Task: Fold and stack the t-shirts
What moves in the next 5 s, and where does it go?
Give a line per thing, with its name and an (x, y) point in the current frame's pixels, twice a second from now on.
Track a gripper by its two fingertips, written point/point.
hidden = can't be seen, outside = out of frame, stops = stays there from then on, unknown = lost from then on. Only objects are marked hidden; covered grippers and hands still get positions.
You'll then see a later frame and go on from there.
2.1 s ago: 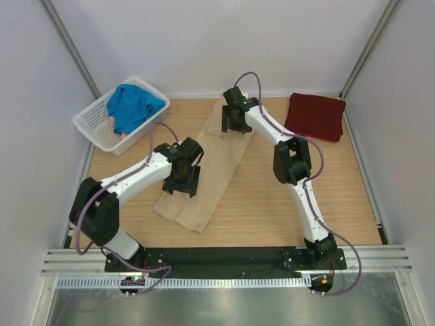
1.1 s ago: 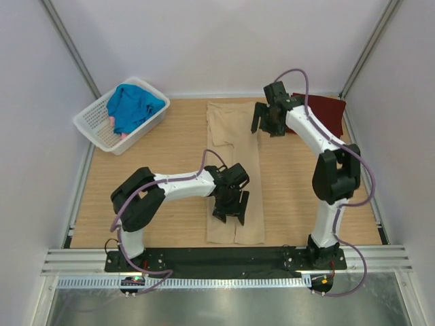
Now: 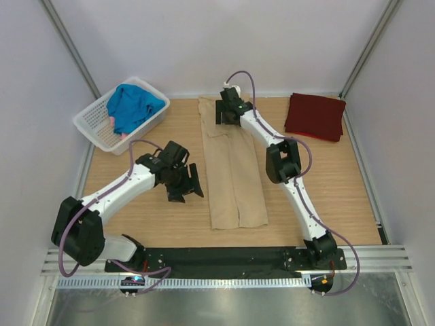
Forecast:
beige t-shirt: (232, 162) (232, 162) (232, 162) (232, 162) (232, 162) (232, 164) (230, 170) (228, 155) (227, 146) stops
robot's left gripper: (186, 201)/(202, 195) (194, 211)/(208, 205) (205, 222)/(218, 216) (209, 225)/(218, 219) (211, 226)/(217, 223) (209, 229)/(209, 229) (206, 232)/(206, 232) (212, 163)/(212, 163) (204, 150)/(204, 150) (205, 150)/(207, 148) (186, 148)/(195, 143)
robot's right gripper: (220, 122)/(235, 121) (235, 119)/(252, 119) (262, 189)/(275, 192) (264, 212)/(275, 217) (264, 218)/(273, 223) (266, 225)/(266, 225) (264, 231)/(264, 231) (256, 164)/(256, 164) (250, 148)/(250, 148) (251, 146)/(252, 147) (253, 142)/(260, 144)

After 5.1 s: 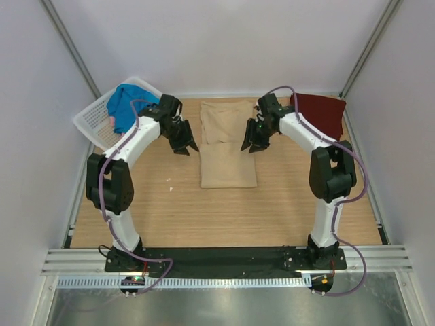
beige t-shirt: (227, 145) (227, 146) (224, 158) (220, 174) (220, 174) (220, 174) (220, 174) (220, 174) (222, 186) (220, 171) (219, 165)
robot's left gripper: (191, 154)/(199, 151) (211, 177)/(214, 176) (208, 197)/(210, 196) (197, 205)/(209, 201) (187, 230)/(201, 222) (190, 230)/(202, 220) (194, 229)/(203, 219) (203, 223)/(203, 223) (197, 233)/(197, 233) (193, 168)/(193, 168) (196, 140)/(196, 140)
robot's right gripper: (243, 150)/(250, 152) (247, 183)/(247, 183) (250, 194)/(250, 194) (256, 208)/(262, 210) (254, 214)/(263, 218) (254, 214)/(255, 214) (255, 214)/(255, 214) (255, 215)/(255, 215) (262, 226)/(262, 226) (250, 171)/(250, 171) (245, 142)/(245, 142)

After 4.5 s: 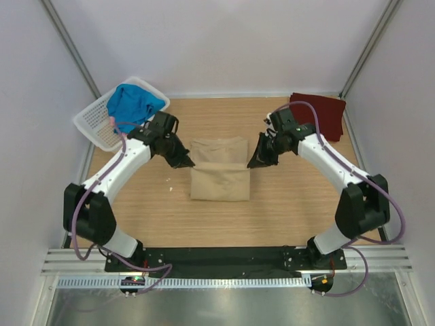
beige t-shirt: (220, 169) (219, 164) (218, 160) (218, 157) (219, 158) (219, 175) (219, 182) stops
robot's left gripper: (193, 165)/(193, 165) (197, 139)/(197, 139) (195, 134)/(196, 133) (182, 132)/(189, 127) (193, 158)/(202, 154) (195, 182)/(203, 179) (184, 170)/(196, 166) (190, 163)/(200, 160) (197, 160)/(198, 160) (192, 160)/(192, 160) (189, 165)/(189, 165)
robot's right gripper: (249, 167)/(249, 167) (245, 141)/(245, 141) (244, 136)/(244, 136) (249, 127)/(257, 131) (236, 150)/(247, 154) (236, 175)/(244, 179) (240, 164)/(251, 168) (240, 160)/(249, 162) (242, 162)/(242, 162) (237, 154)/(237, 154) (236, 154)/(236, 154)

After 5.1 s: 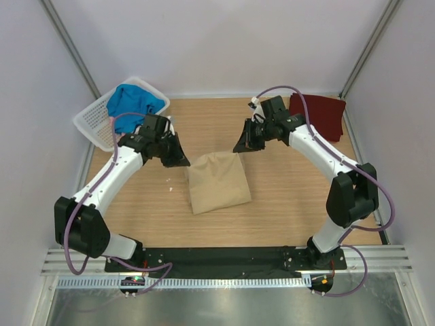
beige t-shirt: (218, 182) (218, 175) (217, 173) (216, 170) (215, 167) (215, 166) (215, 167) (215, 167) (216, 168) stops
robot's left gripper: (189, 163)/(189, 163) (189, 155)/(189, 155) (187, 153)/(187, 153) (185, 152)/(185, 152) (180, 152)/(182, 151) (188, 145)/(188, 145) (191, 161)/(191, 160) (205, 164)/(205, 164) (205, 195)/(205, 195) (219, 181)/(219, 180) (214, 188)/(214, 188)
robot's right gripper: (235, 151)/(235, 151) (232, 143)/(232, 143) (230, 140)/(230, 140) (227, 136)/(227, 136) (228, 135)/(230, 136) (228, 130)/(229, 131) (224, 144)/(224, 144) (219, 151)/(219, 151) (235, 183)/(235, 183) (224, 176)/(224, 176) (238, 179)/(238, 179)

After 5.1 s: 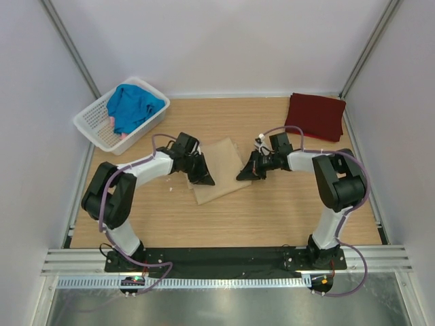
beige t-shirt: (216, 171) (217, 172) (217, 172) (217, 172) (216, 173) (222, 169) (245, 151) (275, 125) (282, 115) (289, 109) (299, 102)
robot's left gripper: (213, 183)/(213, 183) (196, 179)/(197, 179) (178, 163)/(189, 158) (174, 172)/(185, 167) (165, 175)/(176, 169) (163, 179)/(173, 173) (163, 196)/(172, 189) (164, 196)/(174, 189) (166, 192)/(175, 186) stops
robot's right gripper: (238, 179)/(238, 179) (243, 173)/(243, 173) (233, 138)/(242, 142) (228, 149)/(241, 149) (223, 153)/(230, 151) (232, 153)/(232, 153) (252, 125)/(252, 125) (281, 103)/(282, 103) (288, 93)/(289, 93) (297, 87)/(298, 87) (305, 81)/(306, 81)

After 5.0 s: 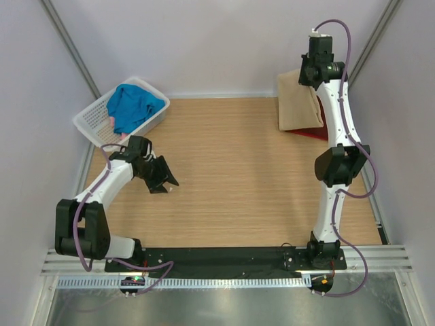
beige t-shirt: (298, 102) (304, 103) (309, 106) (314, 115) (315, 117) (305, 107) (297, 98) (301, 97) (302, 101) (299, 102) (302, 104)
robot's left gripper: (168, 190)/(177, 184) (169, 189)/(178, 182) (170, 187)/(179, 181) (170, 185)/(180, 178) (173, 183)/(182, 177) (175, 182)/(183, 176) (174, 183)/(182, 177) (175, 181)/(184, 175) stops
robot's right gripper: (305, 81)/(306, 81) (313, 81)/(314, 81) (324, 86)/(325, 87) (330, 93)/(330, 93) (329, 99)/(329, 99) (304, 81)/(305, 81) (300, 73)/(301, 74) (312, 76)/(313, 76) (307, 82)/(307, 82) (309, 76)/(310, 77) (308, 81)/(308, 81)

